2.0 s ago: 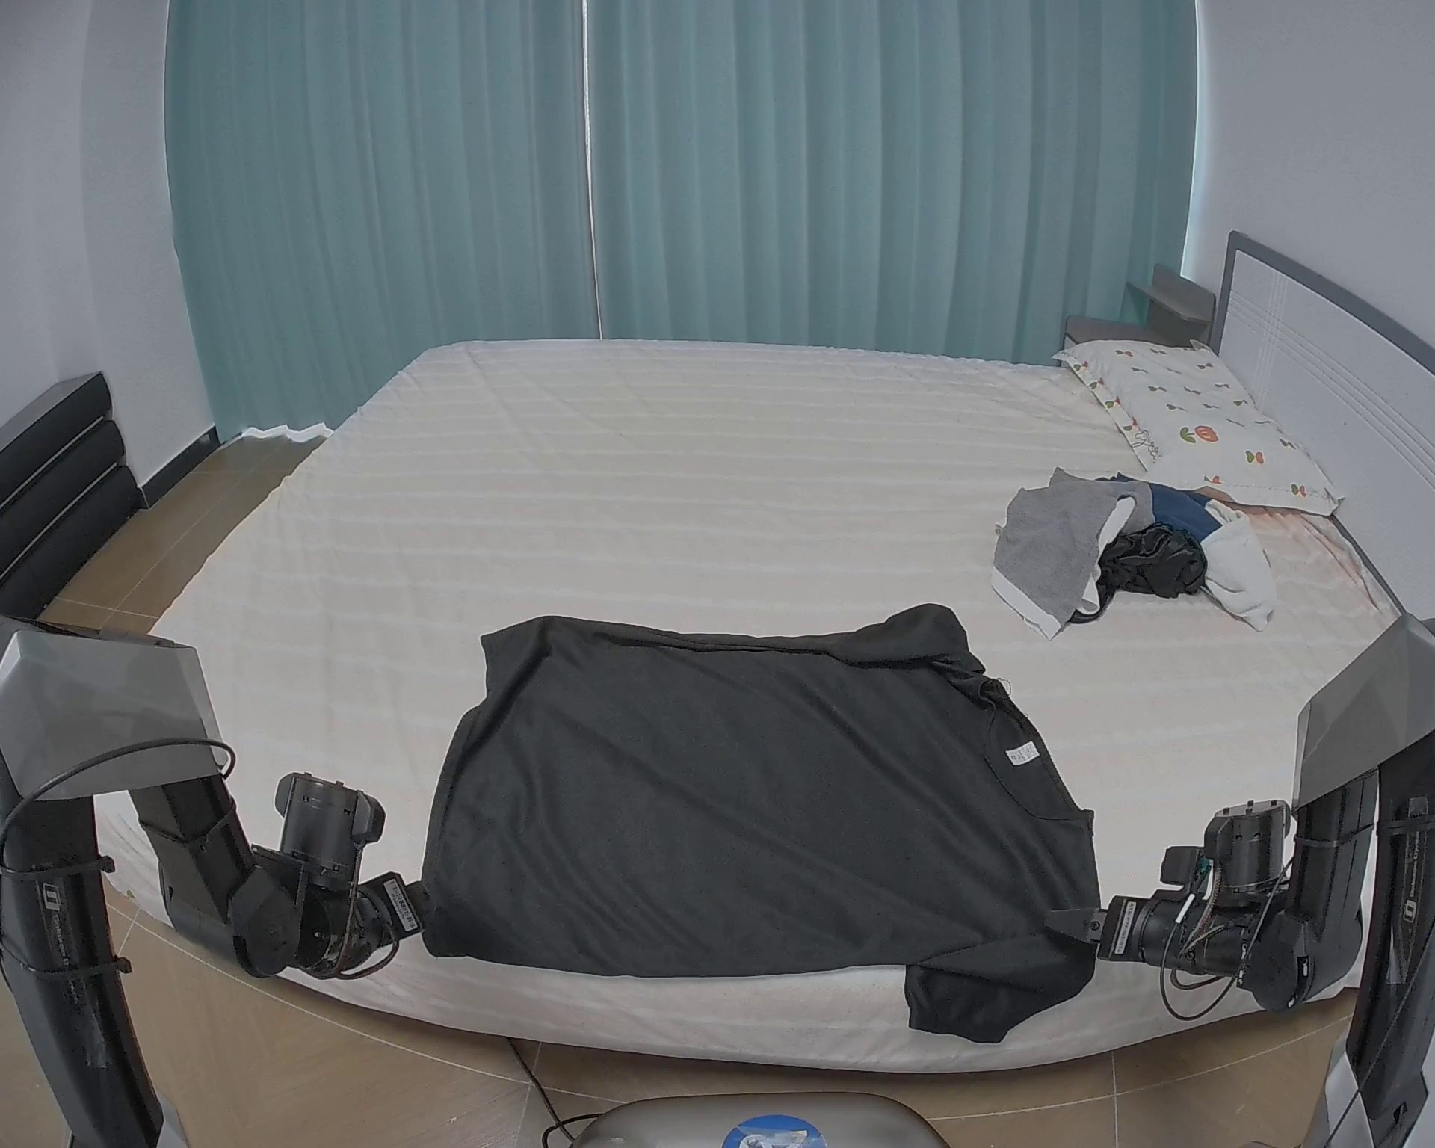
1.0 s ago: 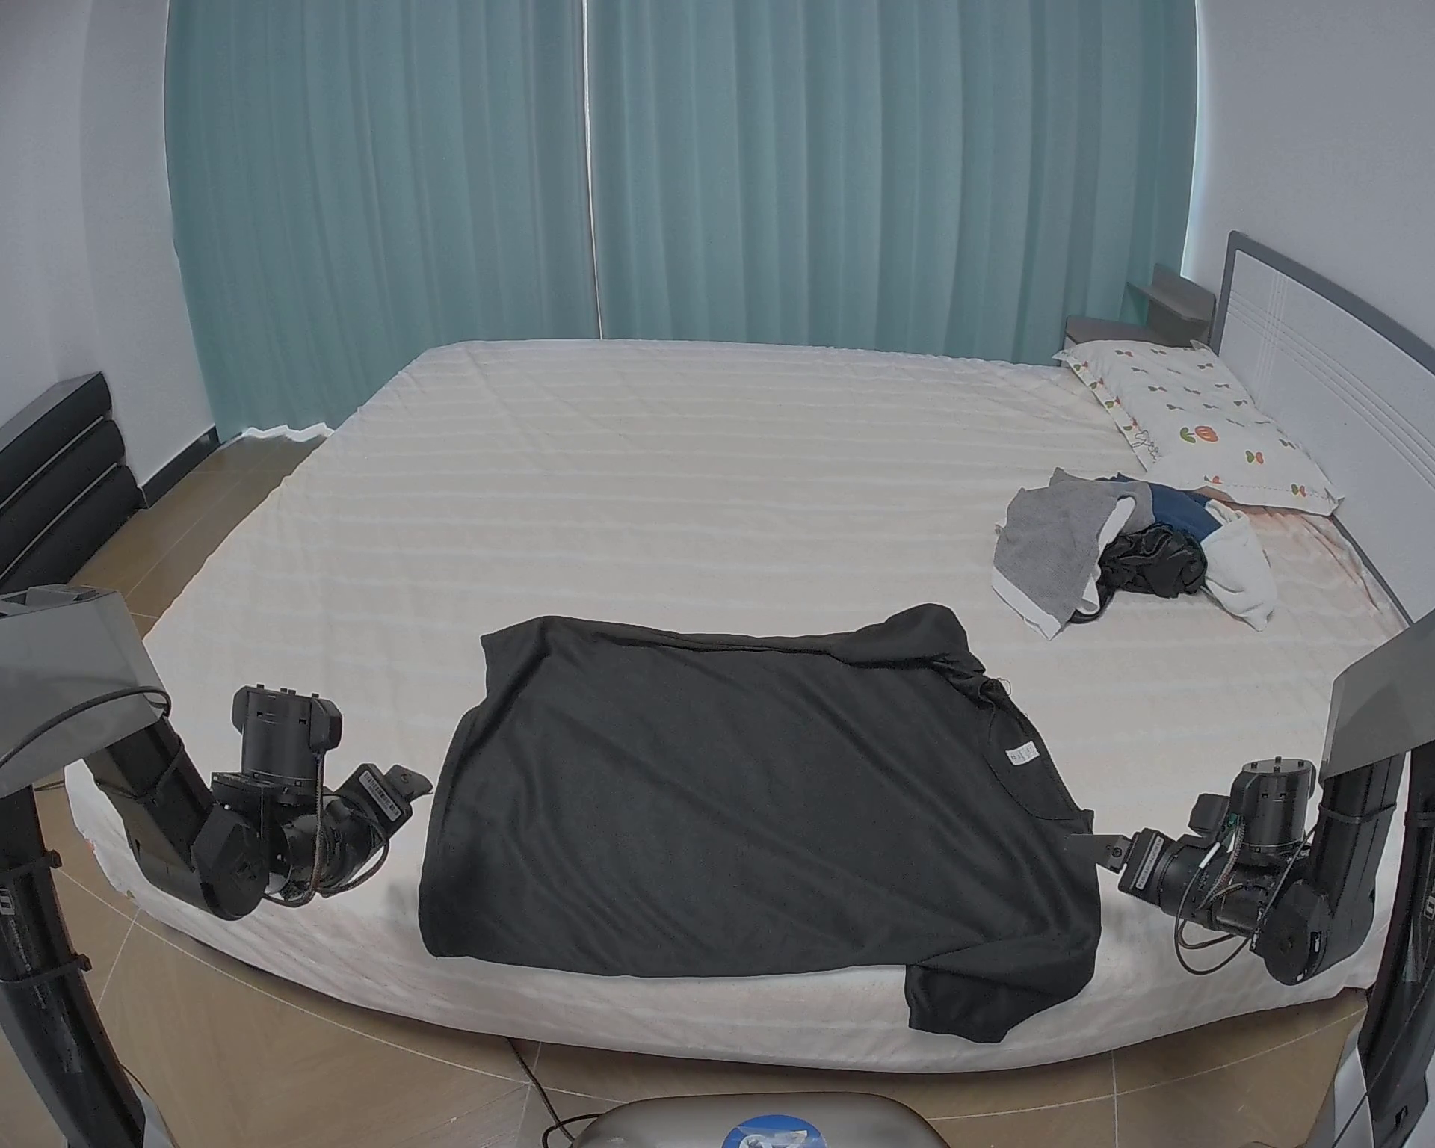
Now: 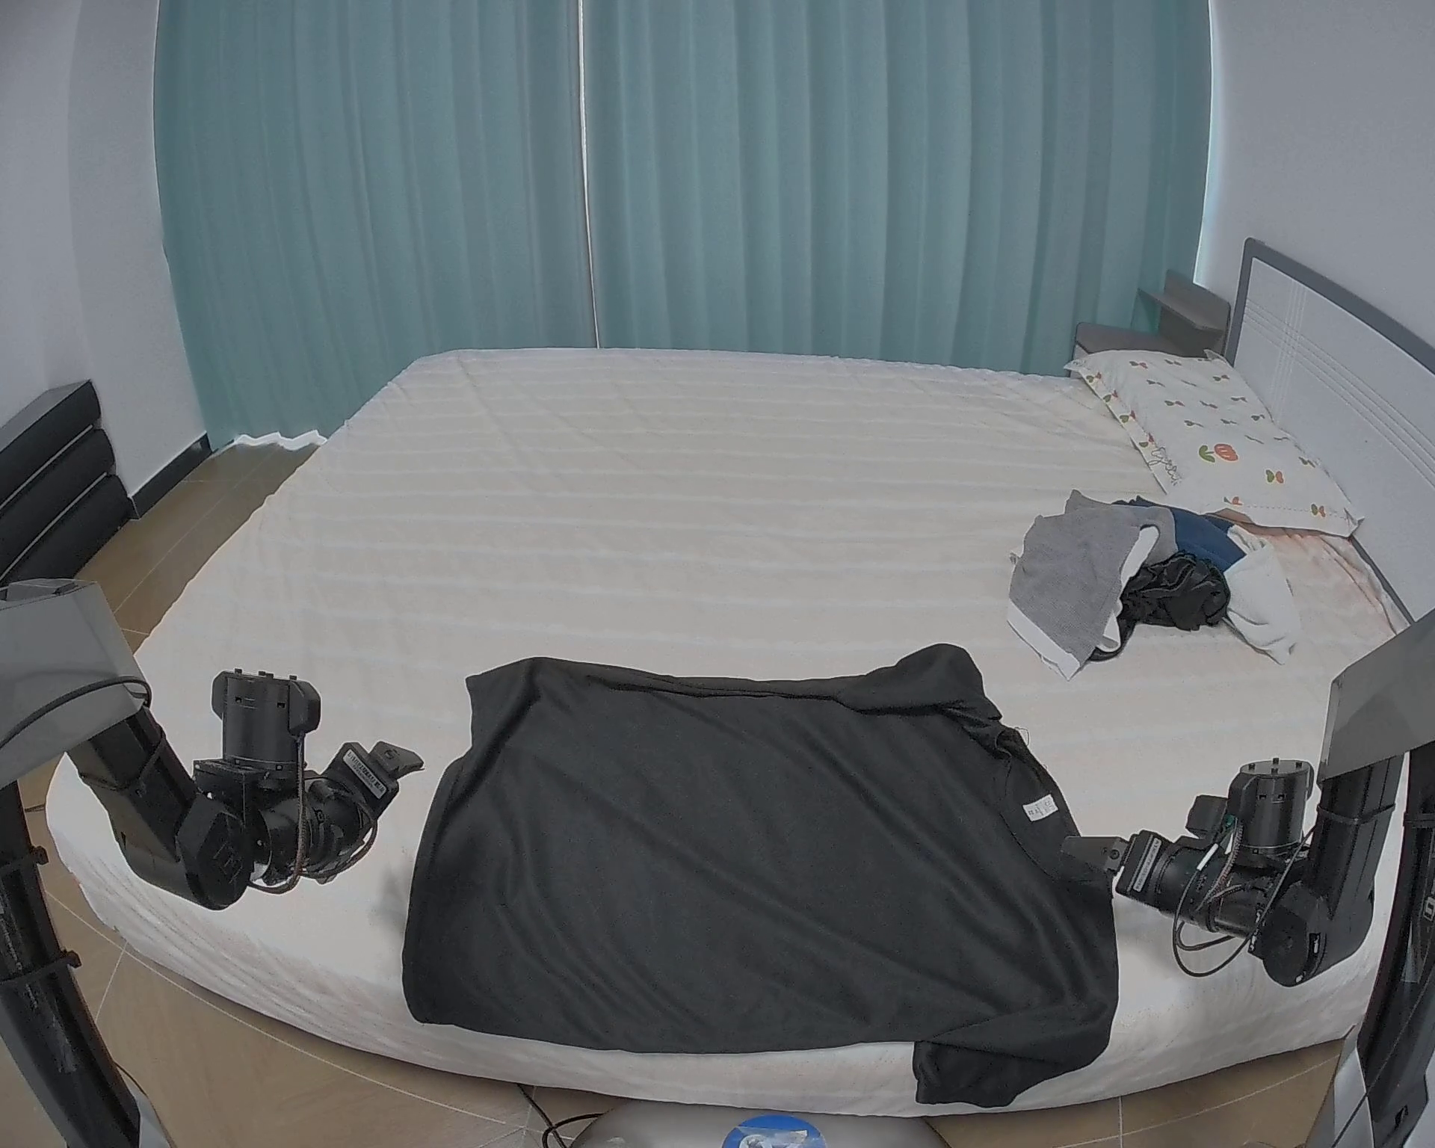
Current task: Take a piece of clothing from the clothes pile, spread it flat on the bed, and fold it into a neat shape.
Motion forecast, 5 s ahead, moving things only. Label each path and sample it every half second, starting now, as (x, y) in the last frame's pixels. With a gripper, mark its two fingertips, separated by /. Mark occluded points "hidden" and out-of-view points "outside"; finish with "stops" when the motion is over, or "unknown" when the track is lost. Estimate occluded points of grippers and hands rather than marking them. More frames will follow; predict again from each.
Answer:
black T-shirt: (769, 868) (803, 875) (824, 895) (825, 907) stops
robot's left gripper: (360, 836)/(416, 762) (359, 836)/(415, 761) (365, 839)/(422, 765) (396, 760)/(453, 685) (457, 706)/(510, 639) (493, 742)/(547, 679) (516, 710)/(525, 699) (496, 673)/(498, 670) (492, 723)/(542, 658) (503, 726)/(548, 670) (502, 670)/(505, 667)
robot's right gripper: (1070, 837)/(1129, 867) (1068, 840)/(1127, 869) (1067, 840)/(1125, 870) (1064, 839)/(1120, 873) (1061, 838)/(1115, 874) (1054, 842)/(1109, 878) (1050, 843)/(1105, 880) stops

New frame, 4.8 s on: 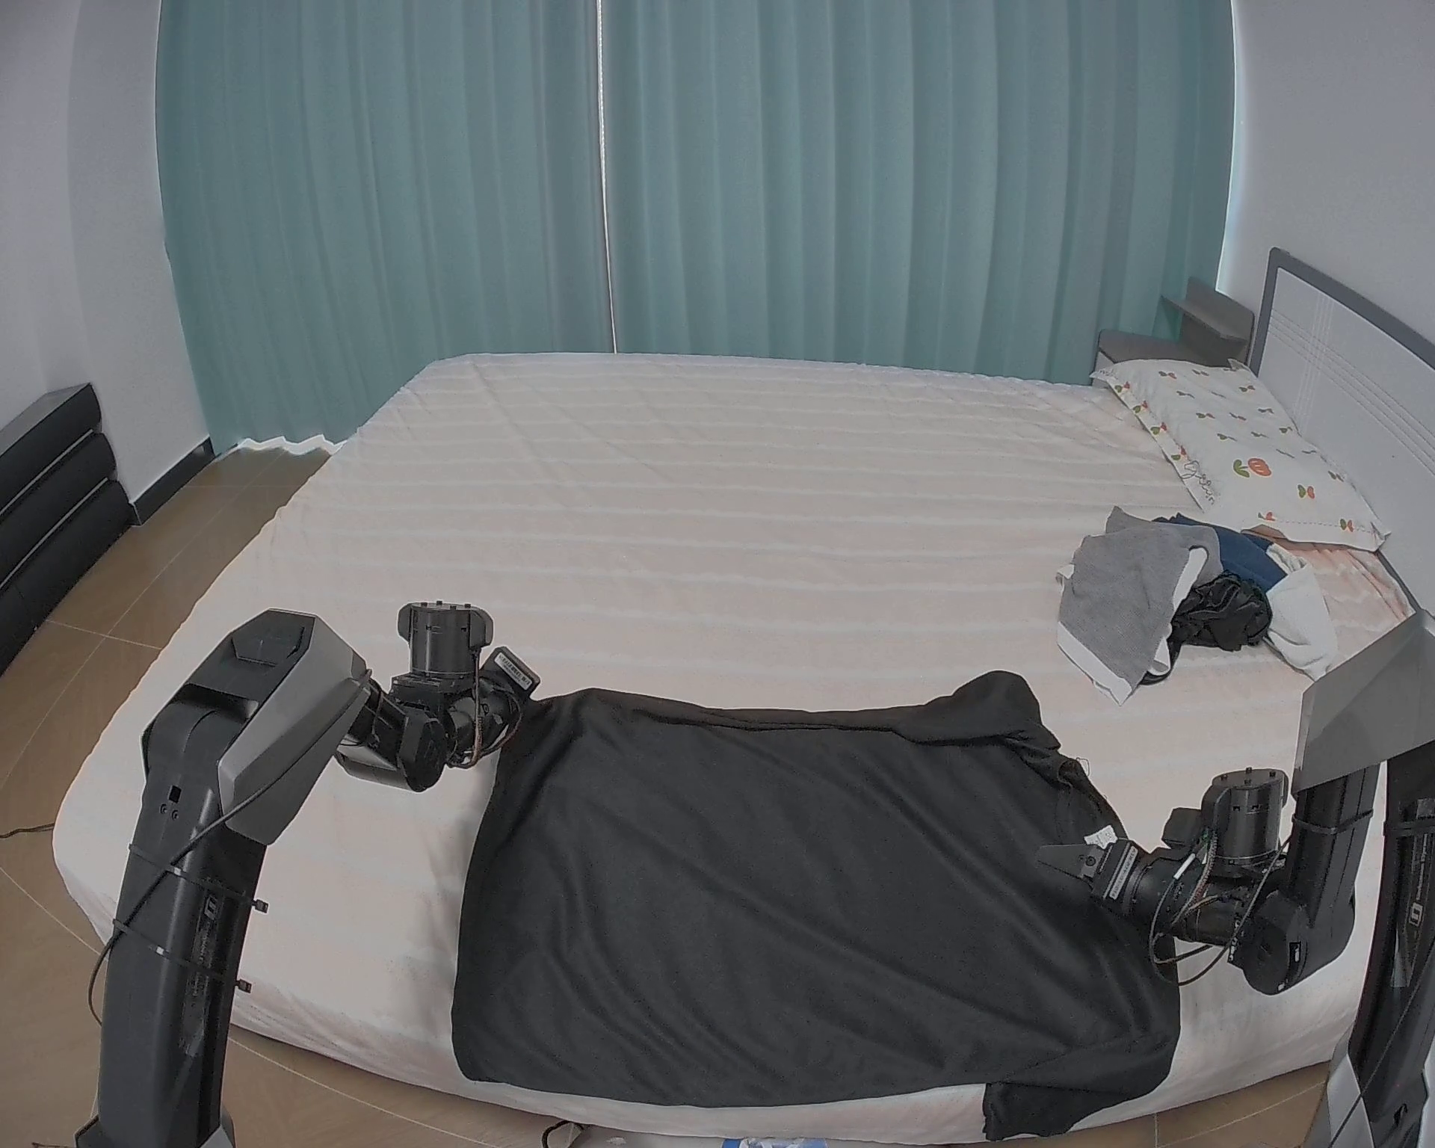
robot's left gripper: (517, 691)/(520, 687) (496, 662)/(499, 659) (470, 699)/(516, 633) (469, 731)/(508, 656) stops
robot's right gripper: (1044, 847)/(1100, 884) (1041, 849)/(1096, 885) (1047, 800)/(1097, 843) (1033, 745)/(1088, 793) (985, 697)/(1053, 734) (967, 738)/(1035, 774) (1015, 711)/(1076, 752) (1028, 677)/(1087, 724) (1013, 662)/(1079, 705) (959, 687)/(1027, 732) (964, 681)/(989, 702)

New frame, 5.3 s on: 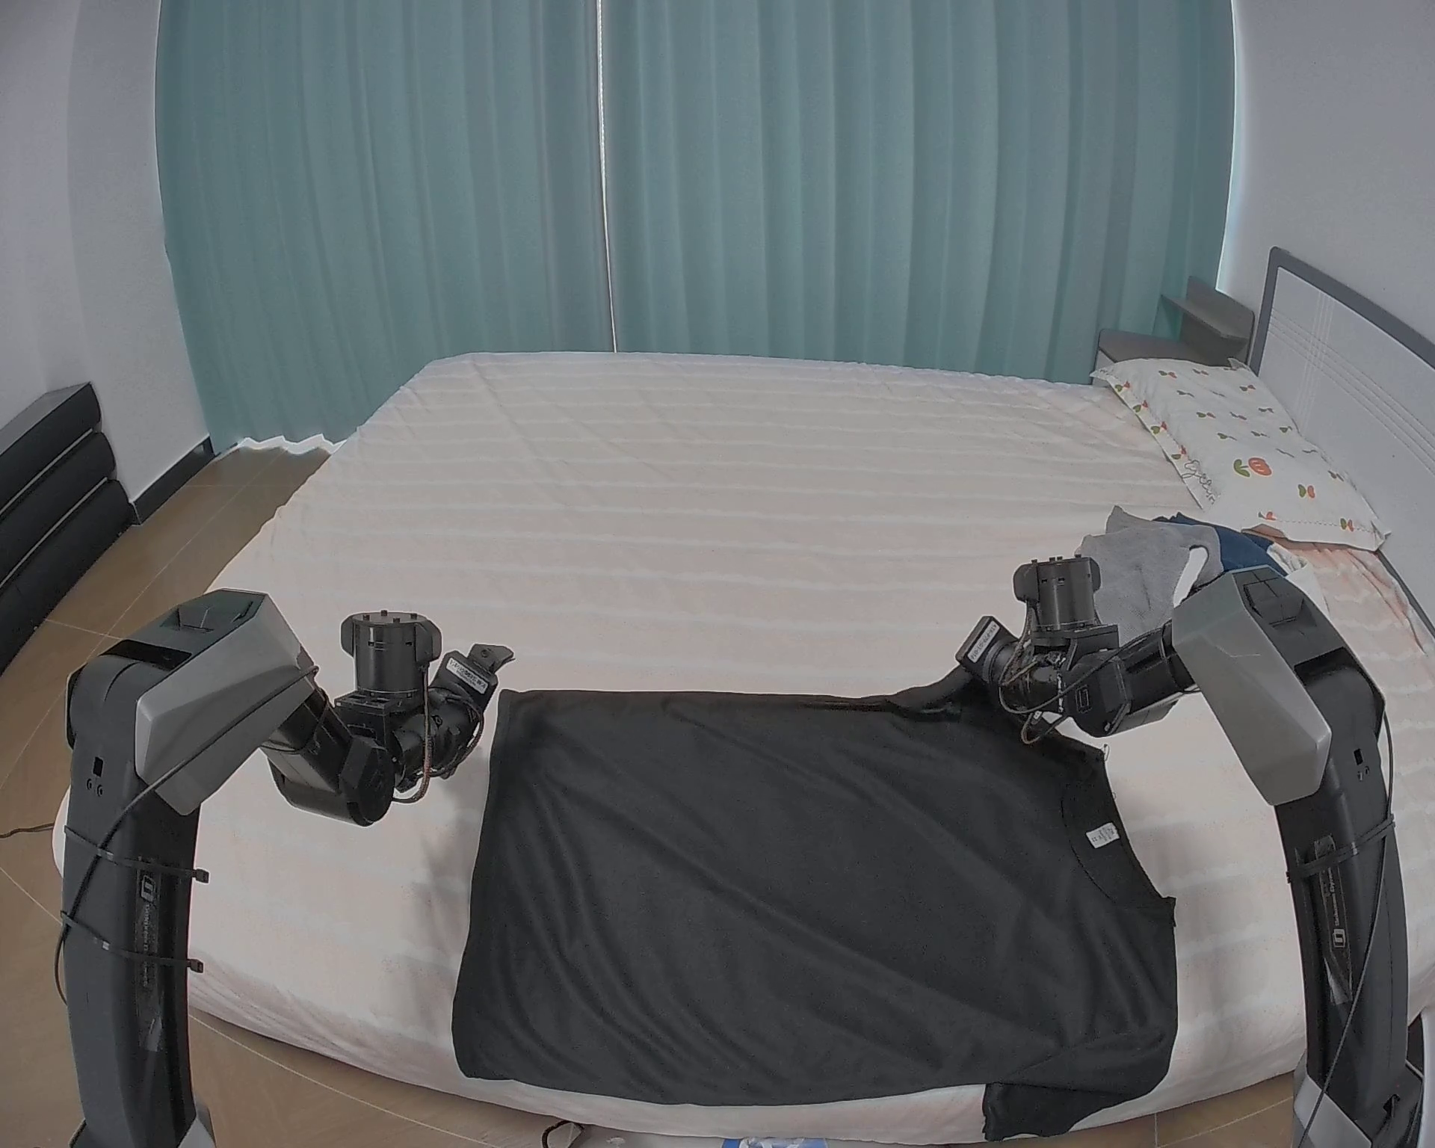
robot's right gripper: (974, 658)/(977, 661) (941, 594)/(994, 644) (945, 577)/(999, 631) (931, 605)/(990, 659) (905, 613)/(966, 664) (899, 630)/(950, 671) (954, 620)/(957, 622) (986, 617)/(1047, 645) (980, 653)/(1041, 672) (1026, 657)/(1029, 658) (1045, 651)/(1048, 652)

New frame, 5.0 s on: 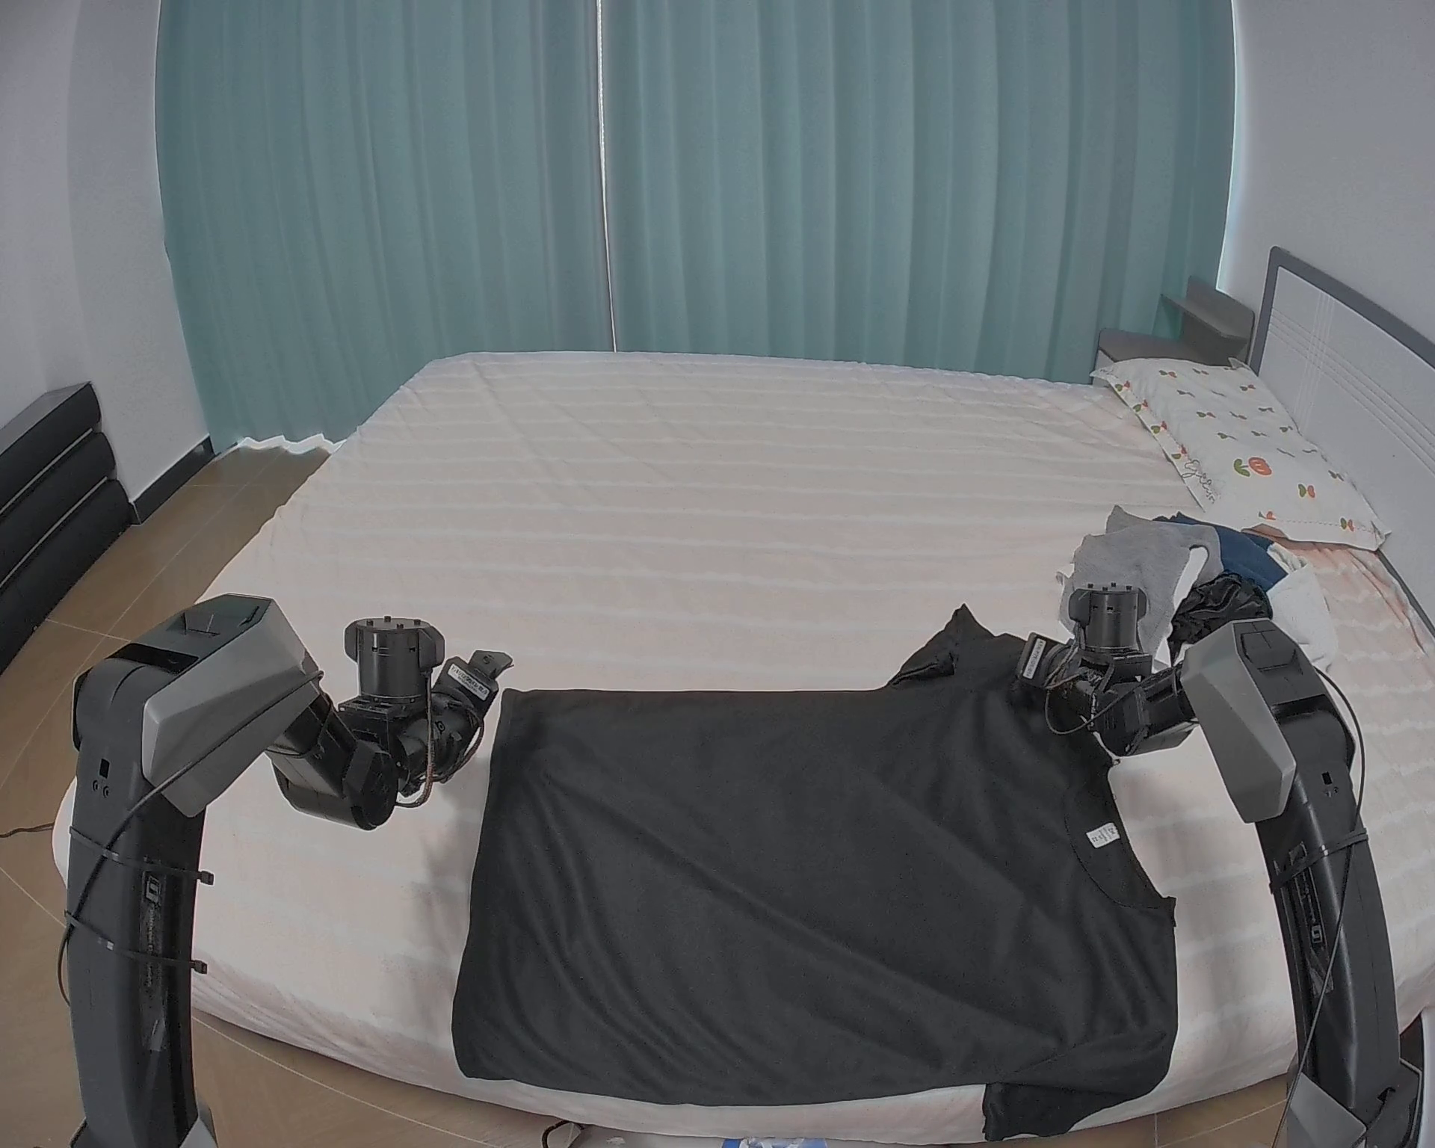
black T-shirt: (827, 890) (827, 890) (827, 890) (827, 890) (827, 890) (828, 870) (829, 833) (827, 811) (826, 802) (827, 788) (825, 783)
robot's left gripper: (466, 736)/(508, 661) (466, 735)/(507, 661) (466, 736)/(507, 661) (466, 737)/(506, 662) (467, 773)/(519, 695) (492, 892)/(552, 808) (500, 925)/(560, 844) (499, 935)/(557, 852) (501, 937)/(559, 854) (503, 931)/(556, 845) (507, 918)/(558, 829)
robot's right gripper: (1046, 650)/(1049, 651) (1018, 638)/(1078, 662) (1025, 642)/(1089, 674) (1054, 674)/(1115, 714) (1073, 706)/(1123, 768) (1087, 750)/(1120, 819) (1077, 787)/(1111, 854) (1074, 799)/(1108, 865) stops

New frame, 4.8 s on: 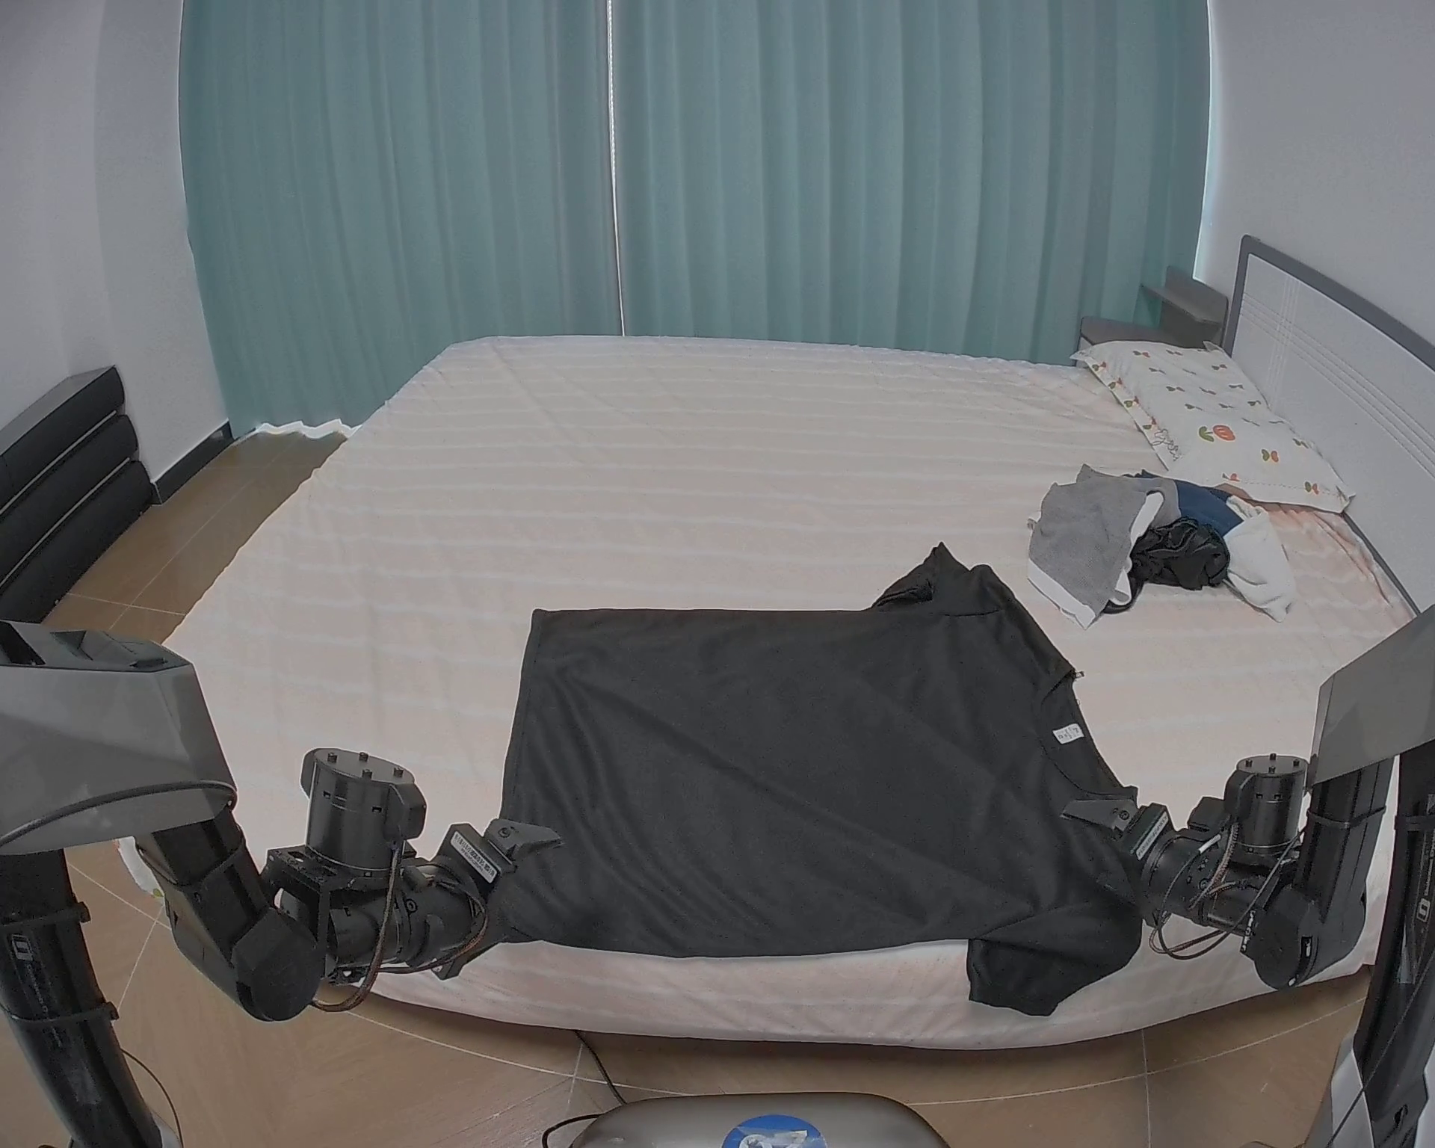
robot's left gripper: (504, 927)/(556, 839) (501, 903)/(551, 814) (440, 870)/(513, 819) (463, 893)/(542, 863) (465, 902)/(545, 879) (466, 895)/(546, 874) (493, 908)/(528, 900) (477, 900)/(481, 898) (476, 895)/(480, 892) (477, 884)/(481, 881) (477, 883)/(481, 881)
robot's right gripper: (1072, 804)/(1104, 870) (1072, 804)/(1104, 870) (1071, 801)/(1103, 867) (1067, 808)/(1100, 873) (1065, 811)/(1098, 876) (1065, 810)/(1098, 875) (1065, 808)/(1099, 873) (1072, 804)/(1105, 869) (1108, 806)/(1152, 855) (1096, 844)/(1136, 875) (1111, 861)/(1113, 863)

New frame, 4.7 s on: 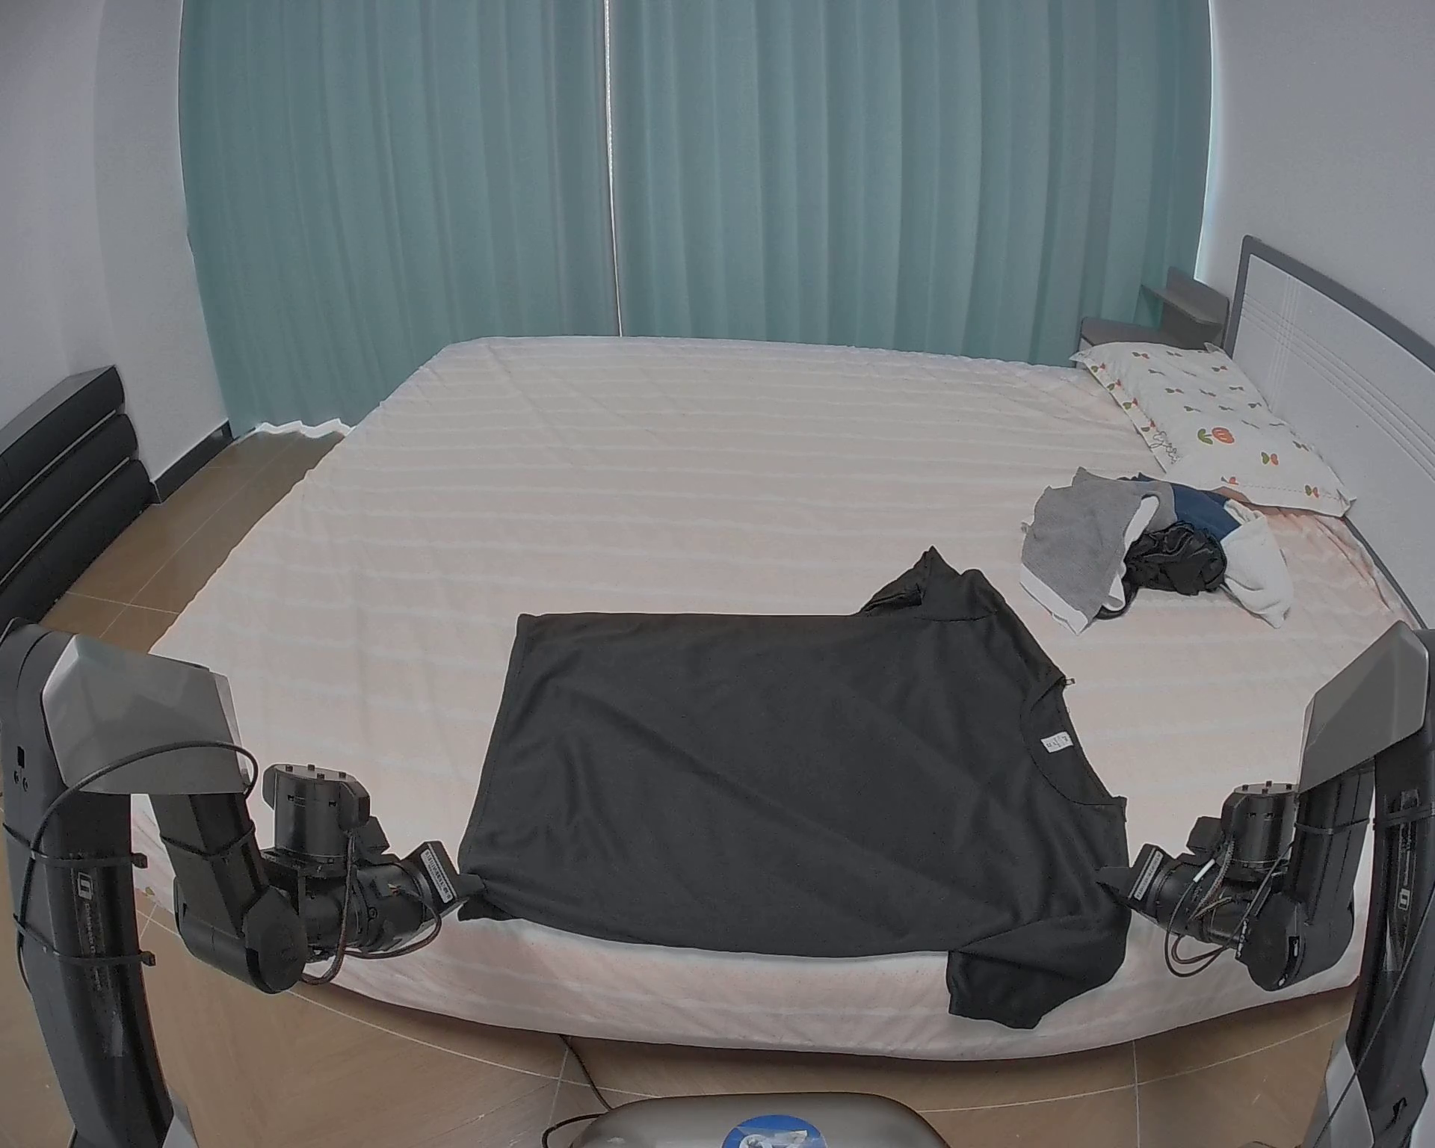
robot's left gripper: (477, 884)/(481, 881) (477, 883)/(481, 880) (477, 880)/(481, 878) (477, 864)/(480, 860) (475, 856)/(479, 853) (475, 856)/(479, 853) (476, 856)/(479, 853) (476, 856)/(480, 853) (476, 856)/(480, 853) (471, 855)/(475, 852) (458, 888)/(462, 885)
robot's right gripper: (1105, 867)/(1111, 871) (1109, 854)/(1123, 863) (1089, 841)/(1141, 877) (1123, 804)/(1125, 807) (1113, 747)/(1123, 757) (1106, 771)/(1151, 817) (1084, 864)/(1137, 892) (1057, 887)/(1112, 910) (1091, 907)/(1094, 908) (1112, 936)/(1115, 937) (1119, 943)/(1122, 944)

